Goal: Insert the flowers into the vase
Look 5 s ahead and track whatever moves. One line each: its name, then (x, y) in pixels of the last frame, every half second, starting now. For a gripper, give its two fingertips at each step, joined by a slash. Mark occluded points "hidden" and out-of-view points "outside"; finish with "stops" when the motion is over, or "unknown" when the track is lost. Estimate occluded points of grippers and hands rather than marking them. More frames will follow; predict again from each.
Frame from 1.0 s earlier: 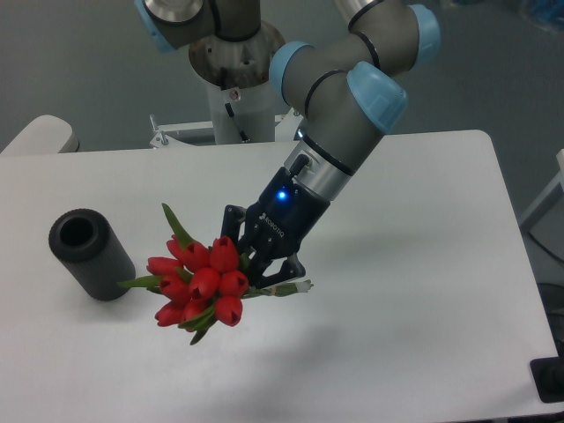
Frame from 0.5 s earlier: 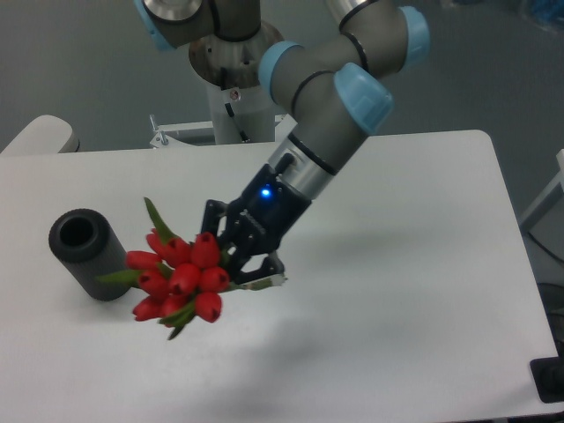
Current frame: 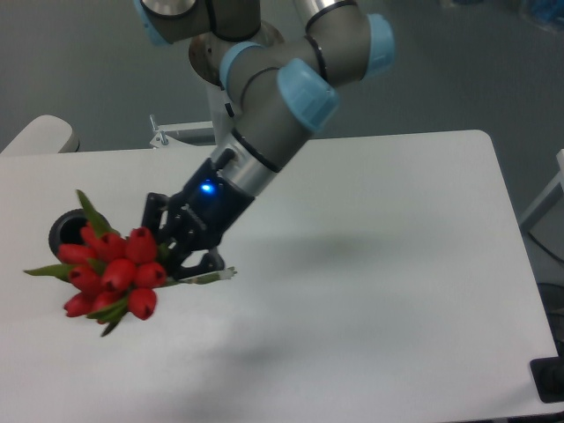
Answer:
red tulip bouquet: (115, 272) (62, 247) (35, 204) (23, 165) (19, 153) (23, 163) (35, 184) (46, 202) (55, 215) (53, 224) (51, 225)
gripper: (143, 288)/(134, 277) (92, 267)/(83, 254) (41, 227)/(37, 215) (7, 178)/(3, 166) outside (10, 180)/(9, 169) (33, 209)/(31, 197) (53, 226)/(50, 208) (71, 243)/(60, 198) (92, 252)/(78, 202) (189, 252)/(161, 210)

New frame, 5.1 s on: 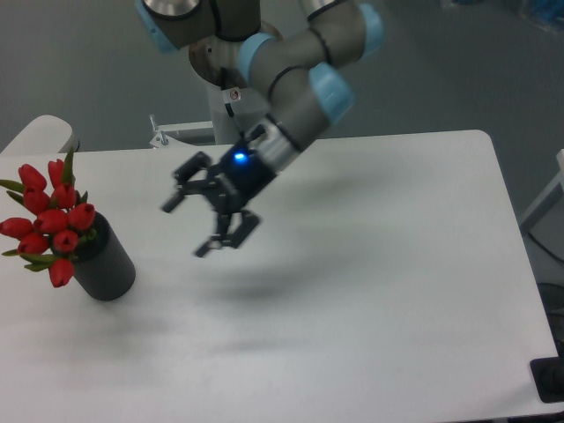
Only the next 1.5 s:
gripper: (200, 253)/(170, 212) (322, 258)/(278, 228) (414, 269)/(364, 244) (423, 269)/(381, 233)

